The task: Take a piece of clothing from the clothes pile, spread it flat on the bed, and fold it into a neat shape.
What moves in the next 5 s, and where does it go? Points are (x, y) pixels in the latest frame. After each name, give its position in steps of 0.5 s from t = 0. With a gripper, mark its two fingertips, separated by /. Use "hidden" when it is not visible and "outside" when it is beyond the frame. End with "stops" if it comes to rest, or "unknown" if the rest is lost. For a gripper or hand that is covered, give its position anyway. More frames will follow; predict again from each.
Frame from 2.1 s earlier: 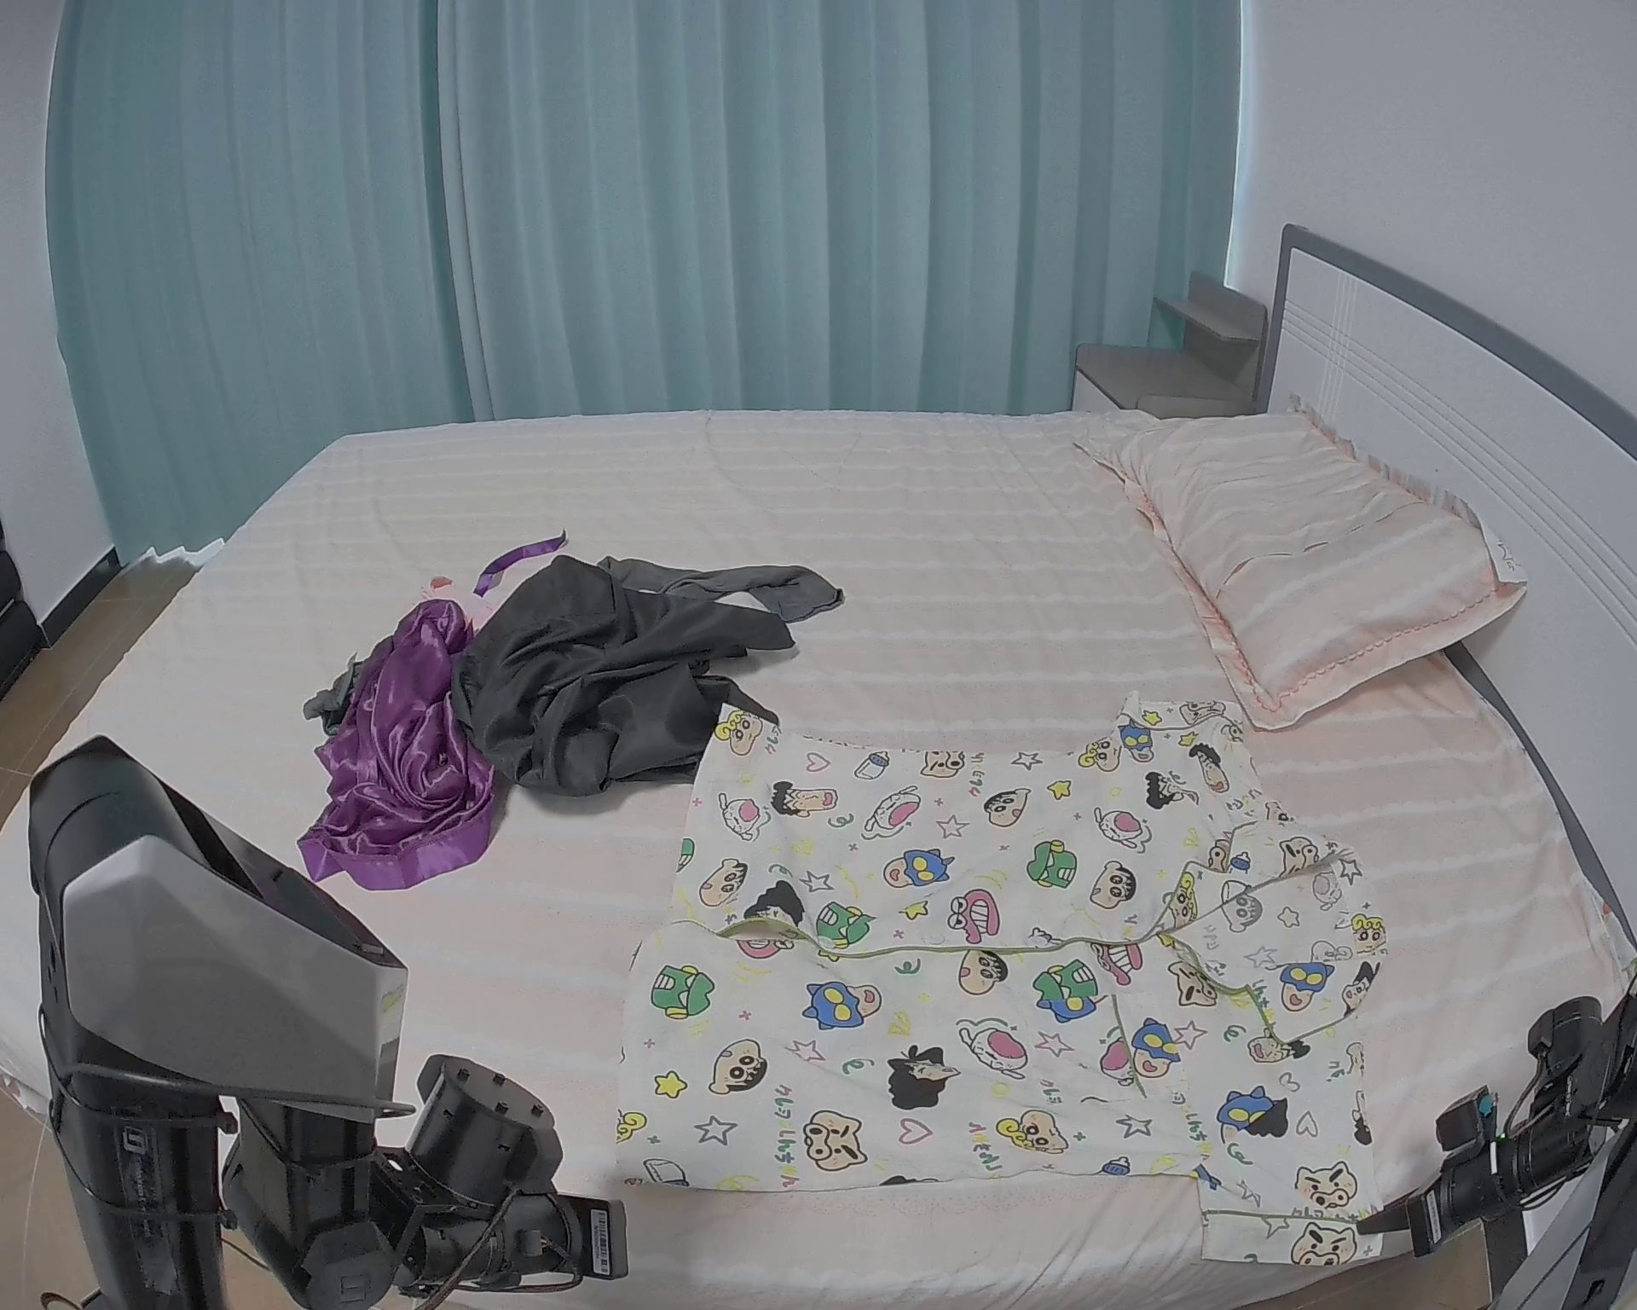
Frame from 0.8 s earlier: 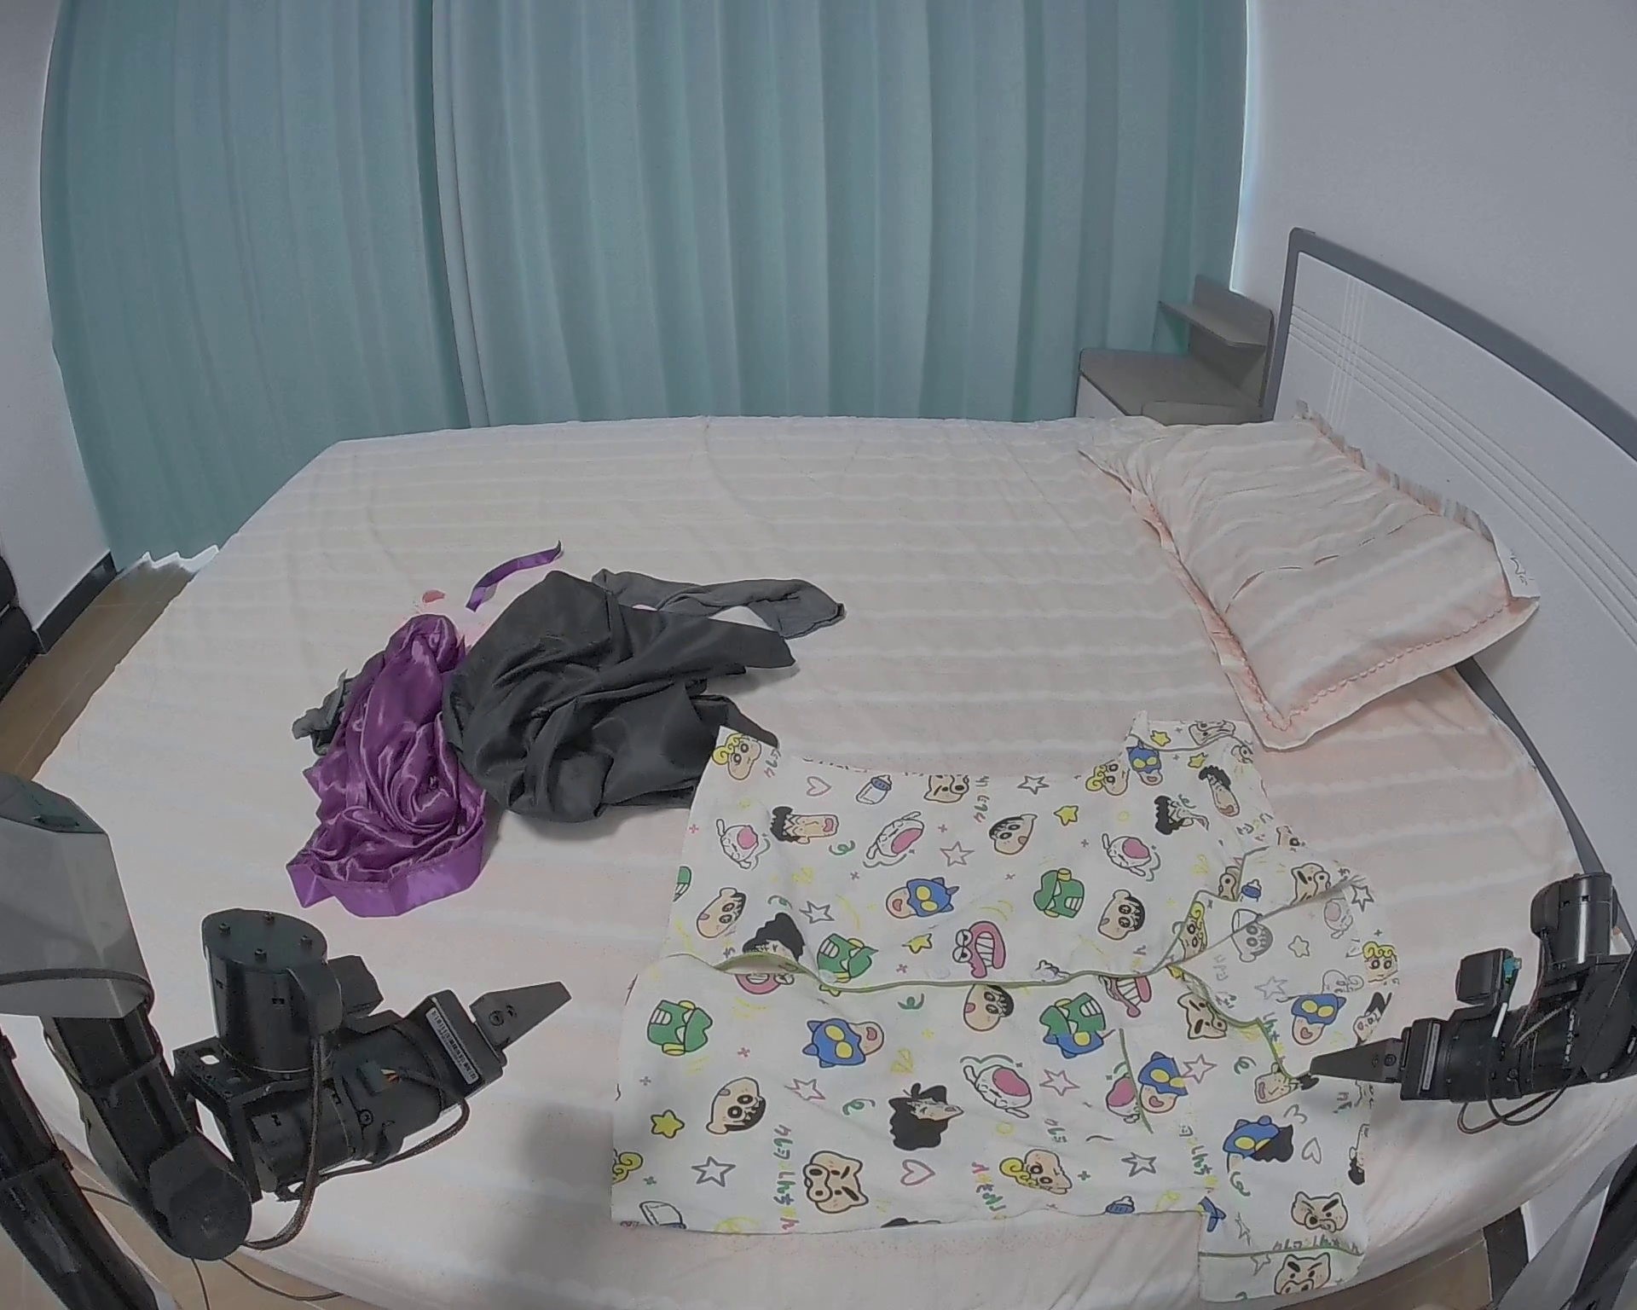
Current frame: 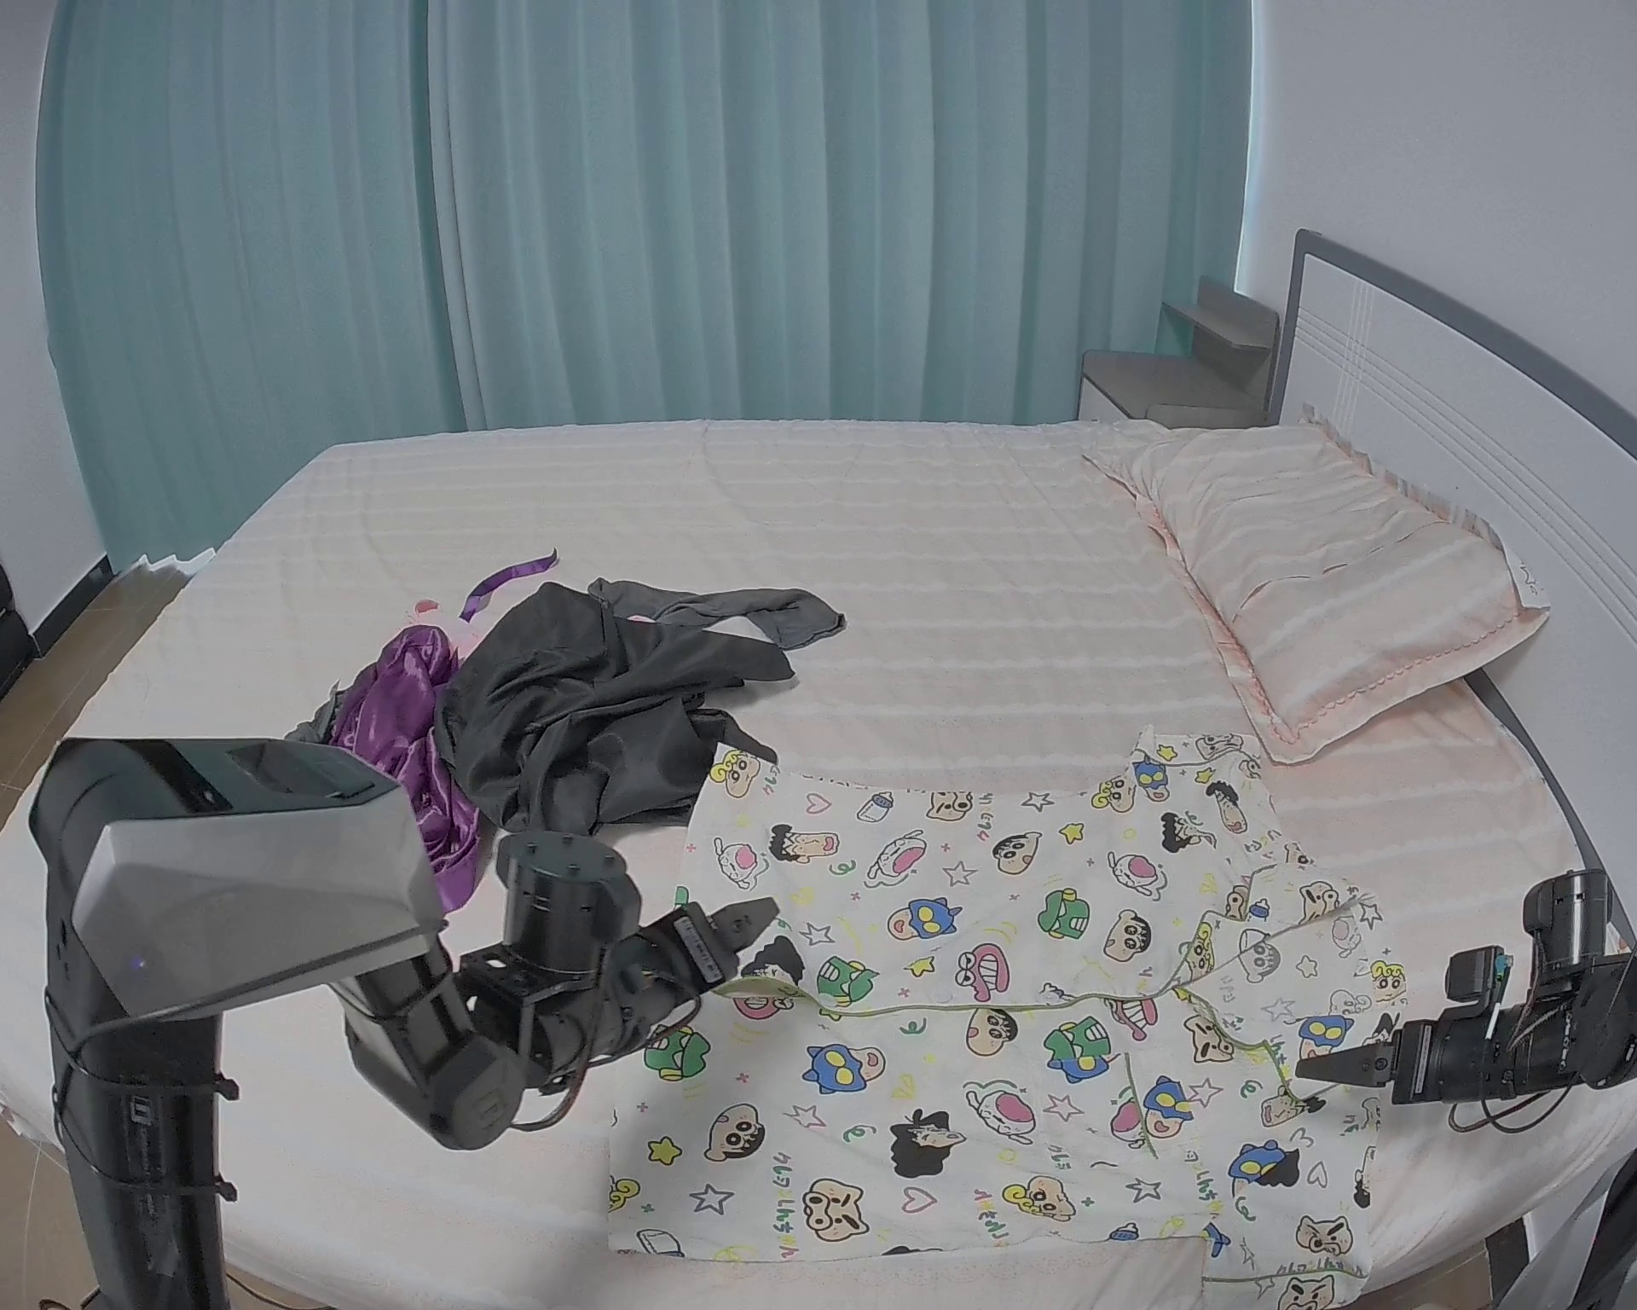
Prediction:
robot's left gripper: (669, 960)/(766, 907) (765, 985)/(863, 927) (749, 993)/(850, 936) (702, 979)/(802, 920) (619, 946)/(718, 884) (640, 977)/(733, 912) (682, 992)/(773, 924) (701, 981)/(794, 916) (710, 997)/(808, 937) (705, 971)/(724, 960) (676, 982)/(681, 980)

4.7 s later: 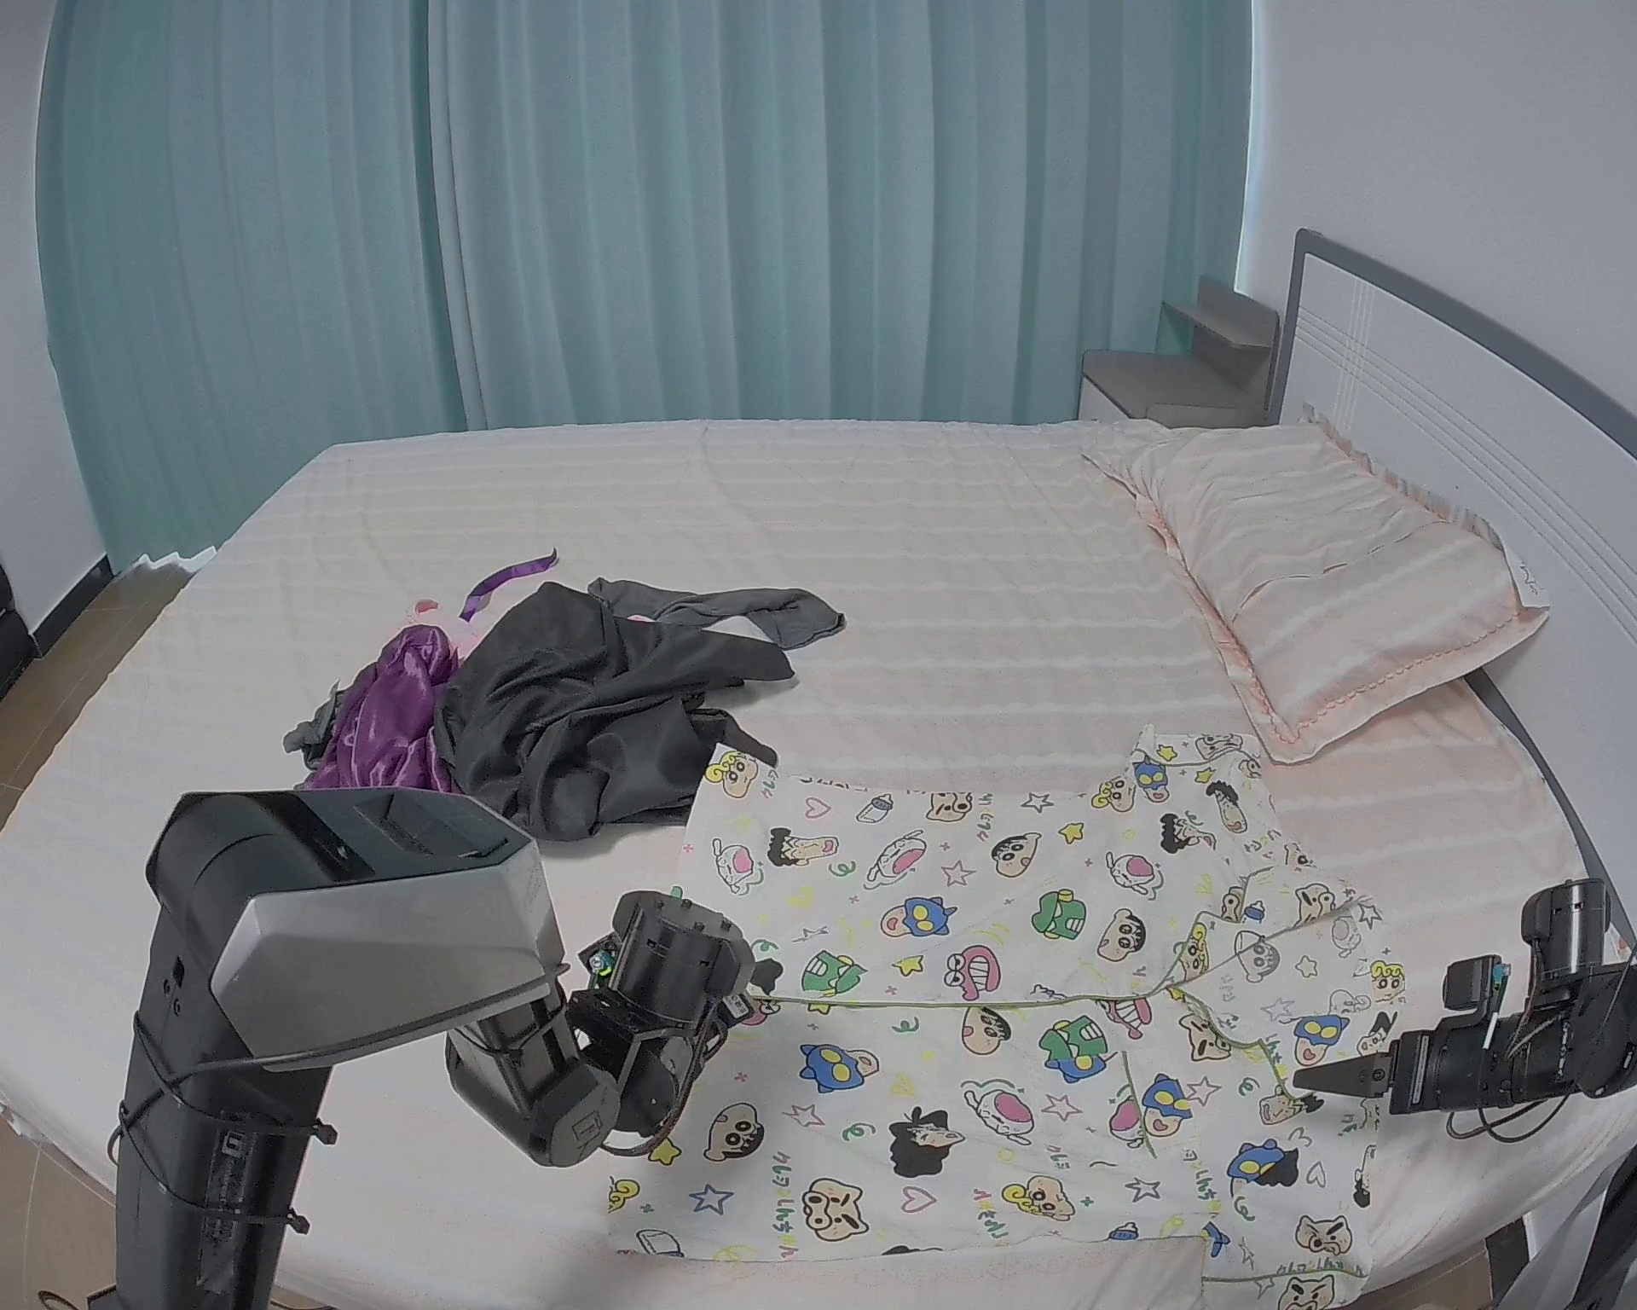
white cartoon-print pajama shirt: (1010, 1023) (1008, 1023) (1008, 1023) (1003, 988) (999, 955) (998, 949) (998, 945) (998, 944) (995, 936) stops
robot's left gripper: (686, 982)/(690, 980) (665, 988)/(694, 973) (585, 1015)/(688, 956) (578, 1120)/(685, 1067) (590, 1180)/(706, 1142) (626, 1148)/(713, 1118) (630, 1102)/(636, 1100) (626, 1105)/(631, 1101) stops
robot's right gripper: (1298, 1077)/(1360, 1076) (1298, 1078)/(1360, 1077) (1299, 1077)/(1362, 1076) (1316, 1087)/(1384, 1085) (1319, 1086)/(1387, 1087) (1315, 1089)/(1382, 1090) (1325, 1079)/(1397, 1077) (1266, 1100)/(1339, 1095) (1288, 1063)/(1290, 1064) (1275, 1026)/(1321, 1032) (1335, 991)/(1399, 1013)

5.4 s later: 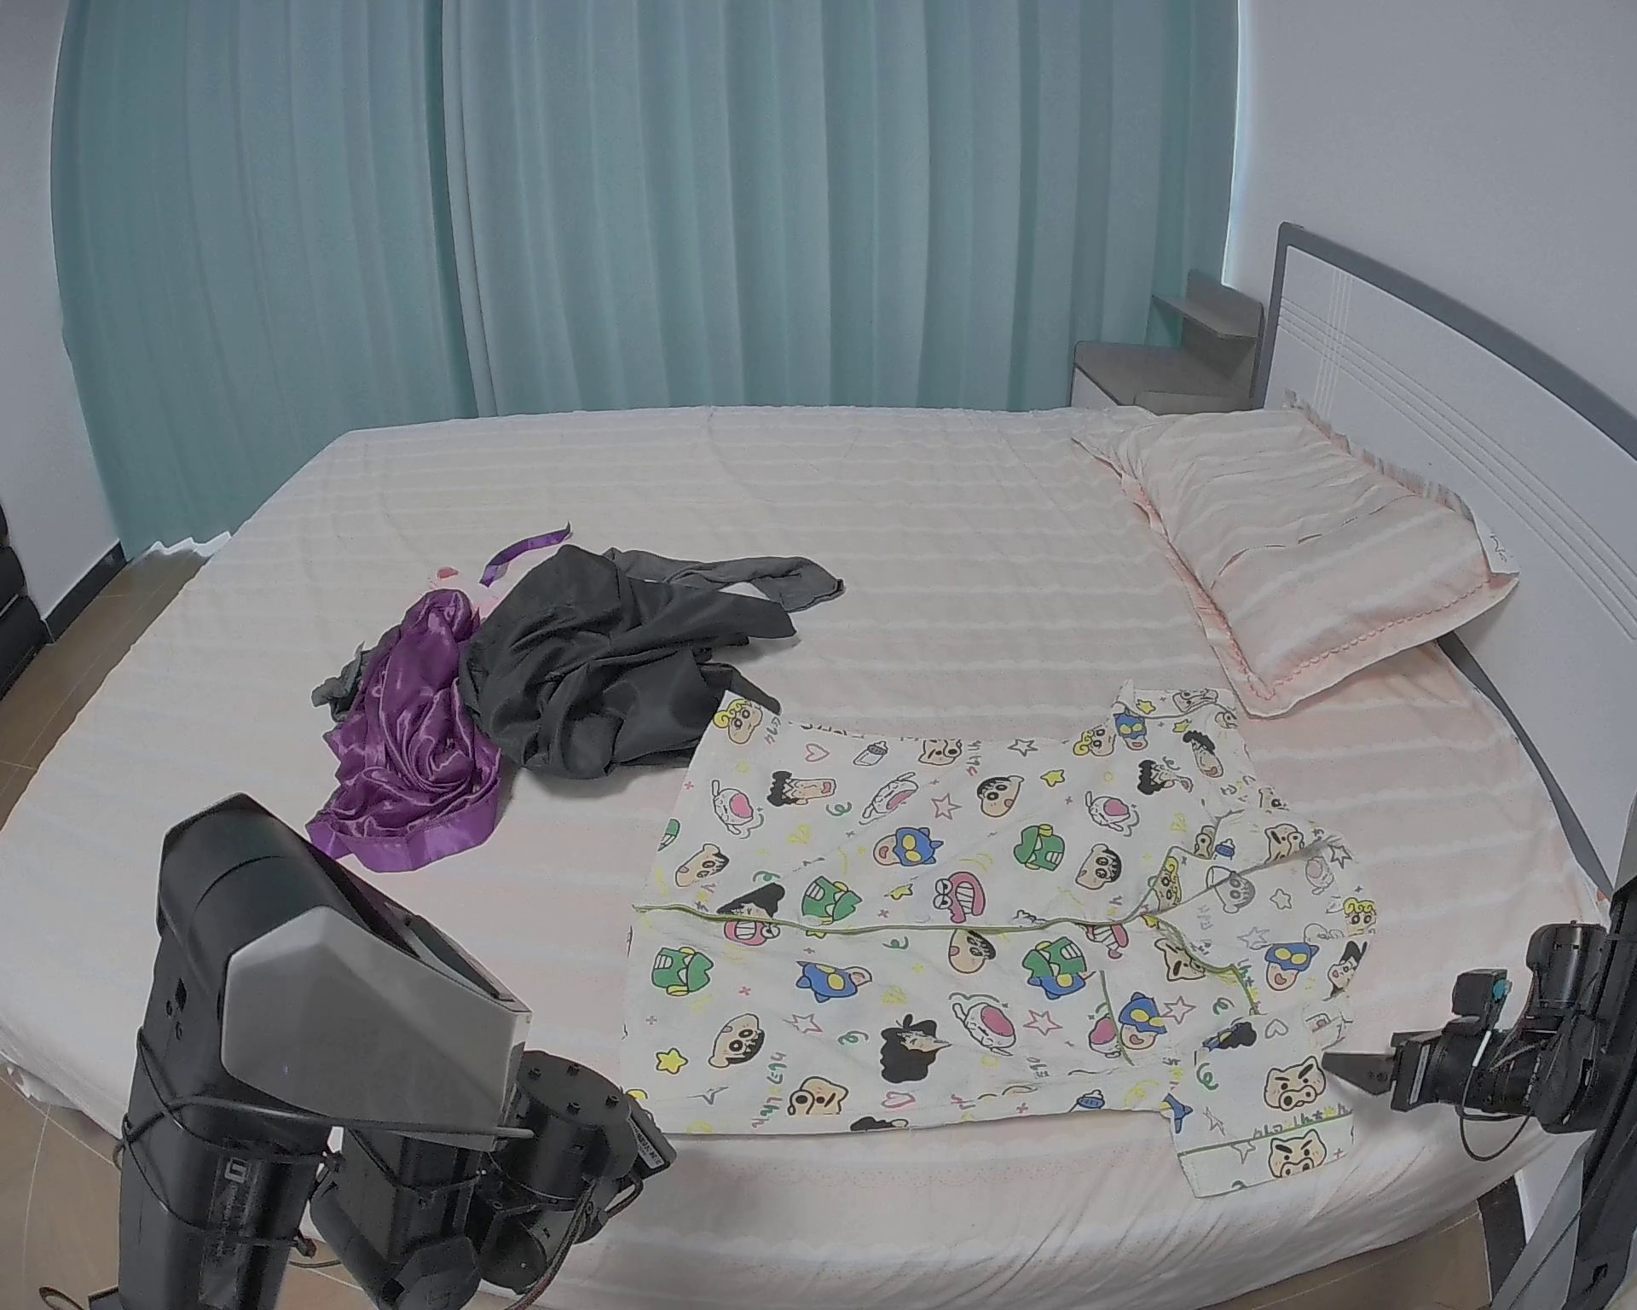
white cartoon-print pajama shirt: (995, 931) (995, 931) (995, 932) (996, 935) (993, 946) (991, 963) (996, 974) (1002, 982) (1008, 990) (1010, 982) (1010, 963)
robot's left gripper: (624, 1115)/(630, 1112) (624, 1115)/(630, 1112) (623, 1114)/(629, 1112) (623, 1111)/(629, 1108) (597, 1115)/(604, 1113) (594, 1158)/(601, 1157) (611, 1188)/(618, 1187) (596, 1238)/(604, 1238) (612, 1205)/(620, 1205) (594, 1127)/(601, 1125) (602, 1130)/(609, 1127)
robot's right gripper: (1327, 1060)/(1394, 1042) (1310, 1135)/(1370, 1100) (1284, 1144)/(1344, 1105) (1315, 1153)/(1317, 1152) (1339, 1183)/(1341, 1181) (1360, 1205)/(1363, 1203) (1365, 1233)/(1367, 1231) (1369, 1251)/(1371, 1249) (1372, 1250)/(1374, 1248) (1386, 1153)/(1388, 1151) (1415, 1064)/(1416, 1063)

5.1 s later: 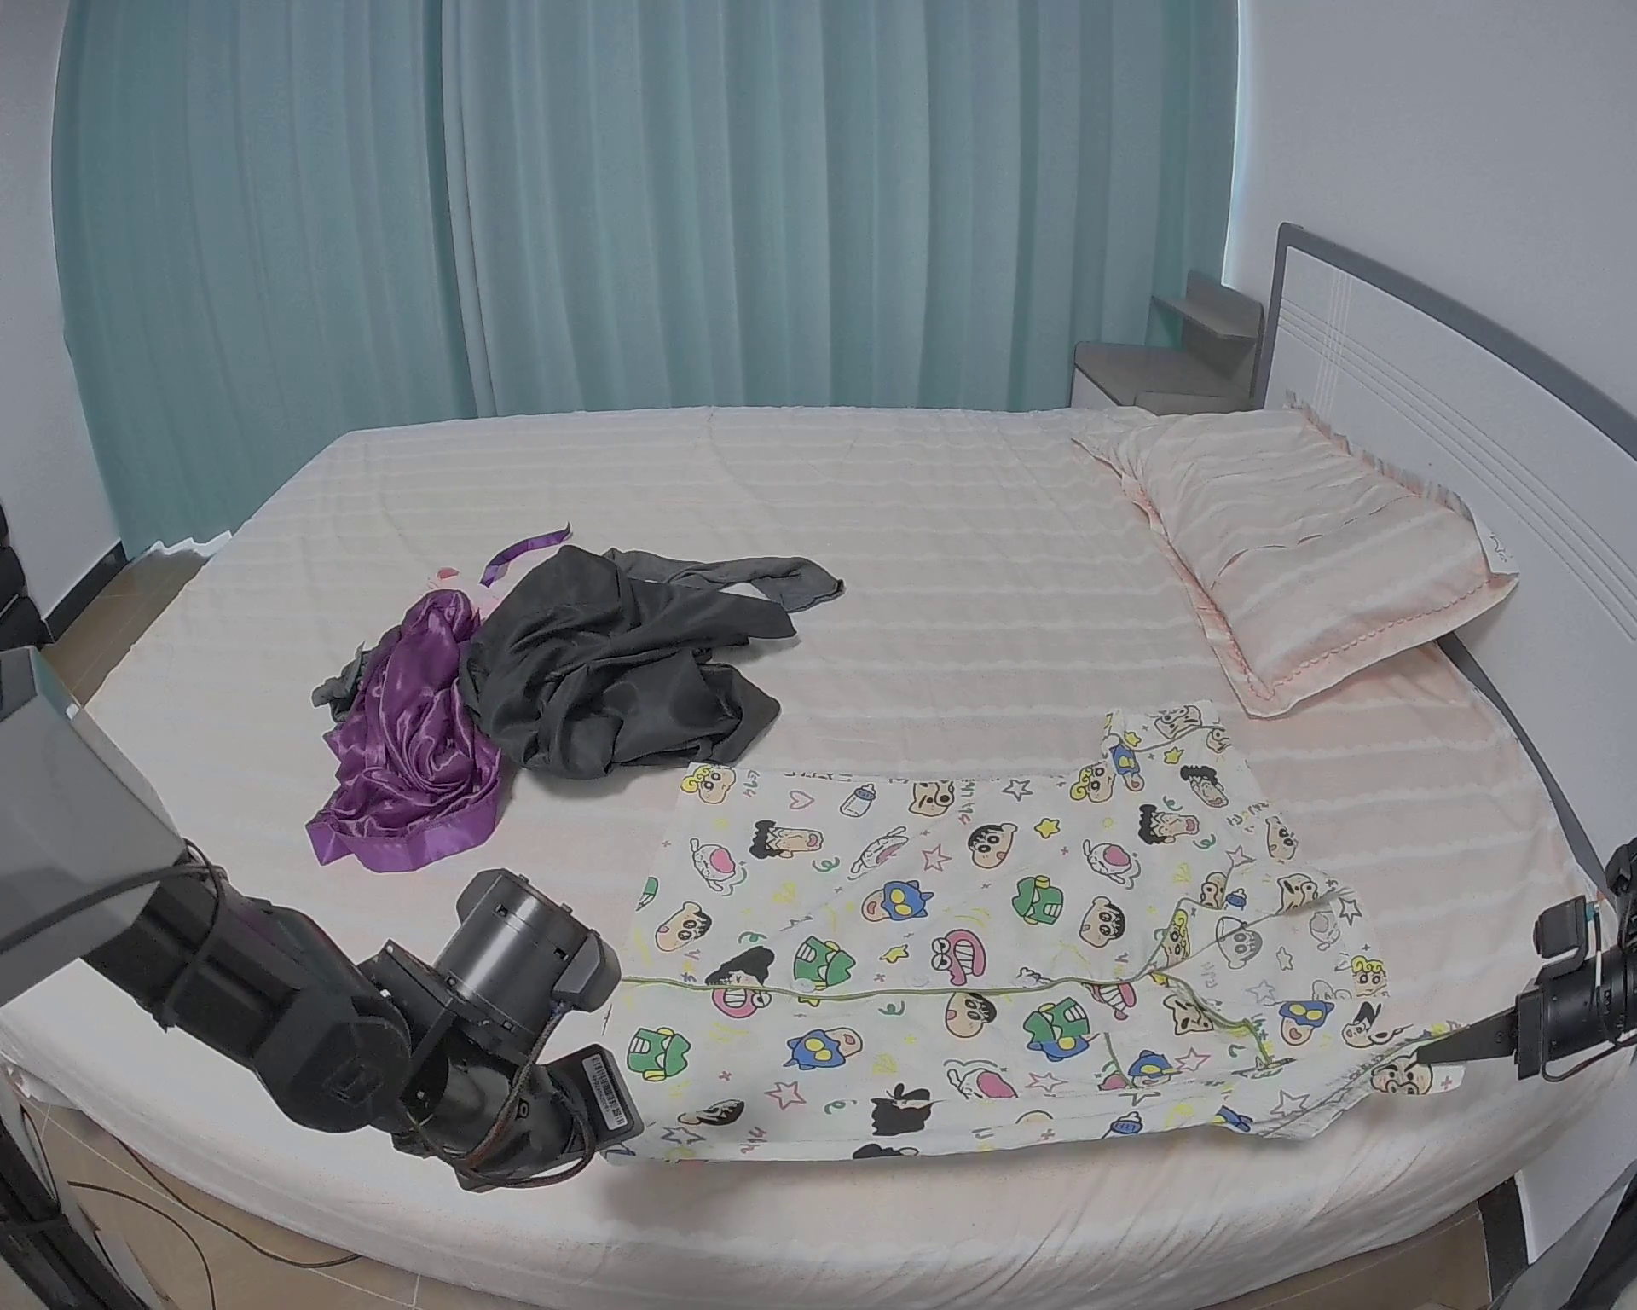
white cartoon-print pajama shirt: (1010, 959) (1009, 950) (1008, 941) stops
robot's left gripper: (595, 1141)/(602, 1138) (595, 1140)/(602, 1137) (582, 1077)/(589, 1074) (606, 1013)/(612, 1009) (632, 974)/(638, 970) (651, 948)/(657, 944) (649, 945)/(654, 942) (608, 970)/(695, 912) (576, 962)/(675, 887) (536, 973)/(641, 889) (507, 1016)/(609, 921)
robot's right gripper: (1419, 1058)/(1421, 1057) (1427, 1051)/(1428, 1050) (1409, 1013)/(1410, 1011) (1386, 962)/(1388, 961) (1361, 930)/(1362, 929) (1344, 919)/(1346, 918) (1328, 900)/(1330, 899) (1307, 913)/(1343, 901) (1333, 899)/(1376, 914) (1332, 844)/(1382, 884) (1285, 847)/(1348, 920)

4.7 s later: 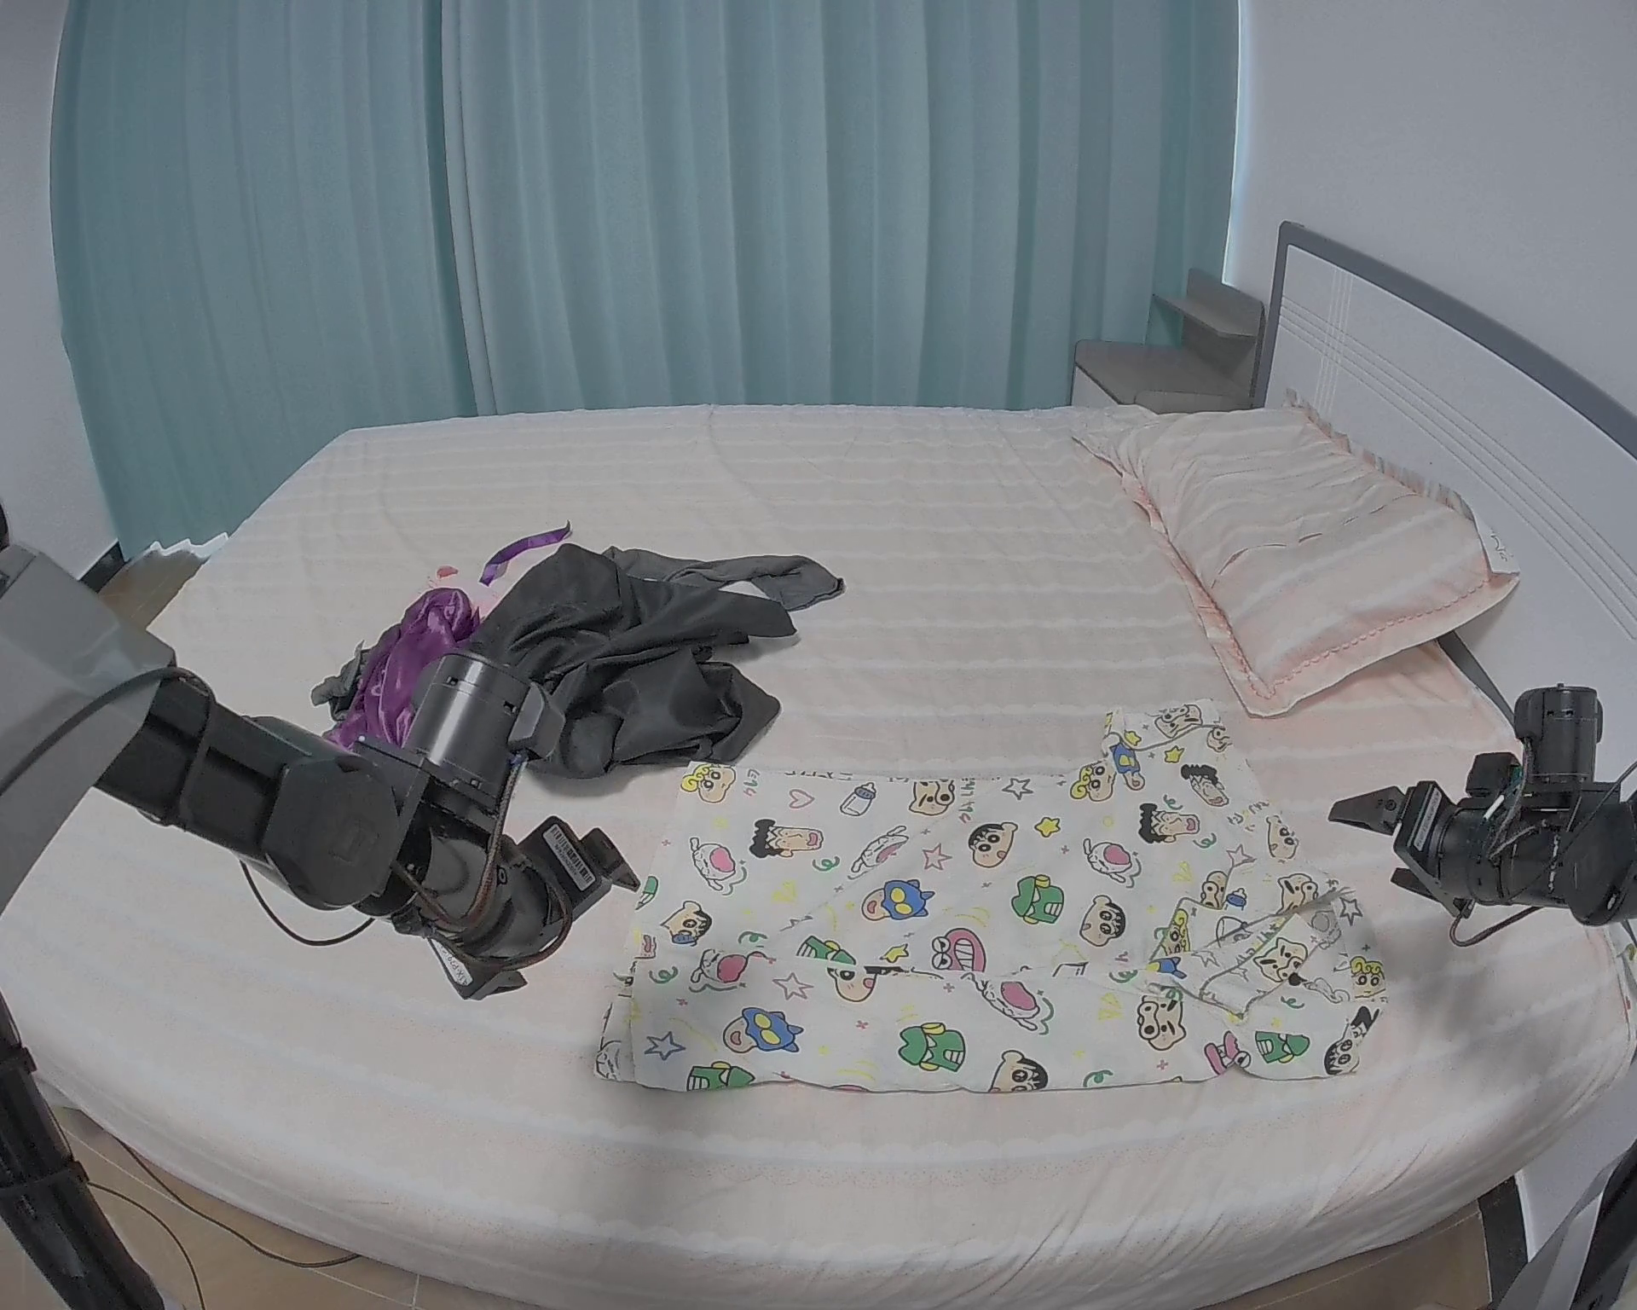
robot's left gripper: (524, 976)/(630, 888) (513, 1027)/(609, 922) (516, 1040)/(607, 932) (520, 1058)/(614, 952) (520, 1058)/(615, 953) (521, 1055)/(615, 949) (521, 1059)/(616, 954) stops
robot's right gripper: (1334, 814)/(1394, 875) (1263, 874)/(1325, 948) (1261, 875)/(1318, 945) (1254, 901)/(1312, 969) (1269, 923)/(1290, 949) (1297, 931)/(1299, 934) (1282, 923)/(1316, 962) (1249, 909)/(1301, 991) (1236, 921)/(1288, 1001) (1270, 962)/(1272, 966) (1293, 964)/(1295, 967)

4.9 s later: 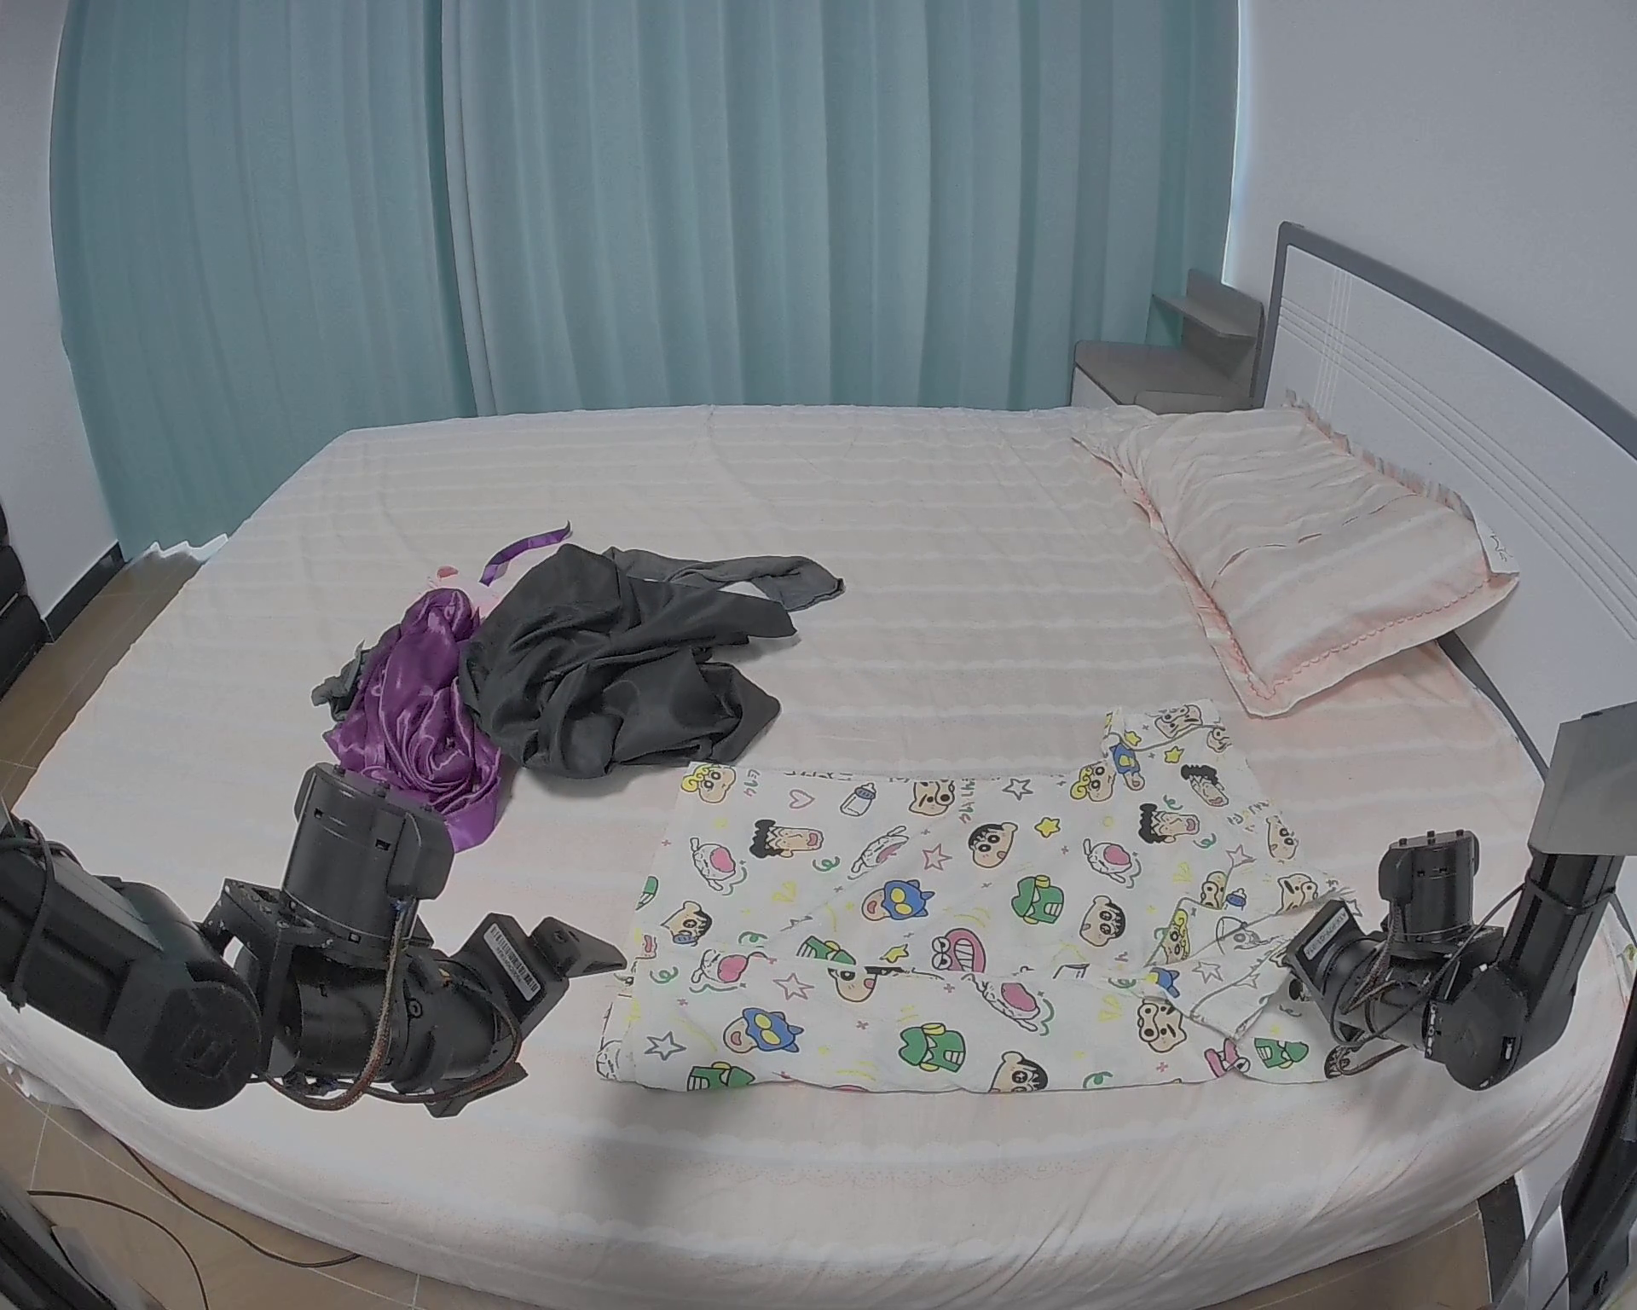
white cartoon-print pajama shirt: (1005, 929) (1005, 929) (1005, 931) (1005, 931) (1009, 960) (1014, 996) (1015, 1003) (1028, 1004) (1043, 1005) (1058, 1005) (1061, 1006)
robot's left gripper: (523, 1067)/(618, 964) (522, 1067)/(617, 964) (522, 1067)/(617, 964) (521, 1065)/(618, 963) (524, 1053)/(617, 948) (530, 1042)/(618, 936) (533, 1057)/(621, 954) (531, 1070)/(622, 971) (600, 1078)/(725, 1042) (630, 1032)/(745, 1015) (663, 1041)/(775, 1028)
robot's right gripper: (1288, 959)/(1291, 962) (1296, 1009)/(1299, 1013) (1260, 1025)/(1307, 1072) (1239, 965)/(1305, 1038) (1206, 948)/(1273, 1018) (1206, 952)/(1272, 1021) stops

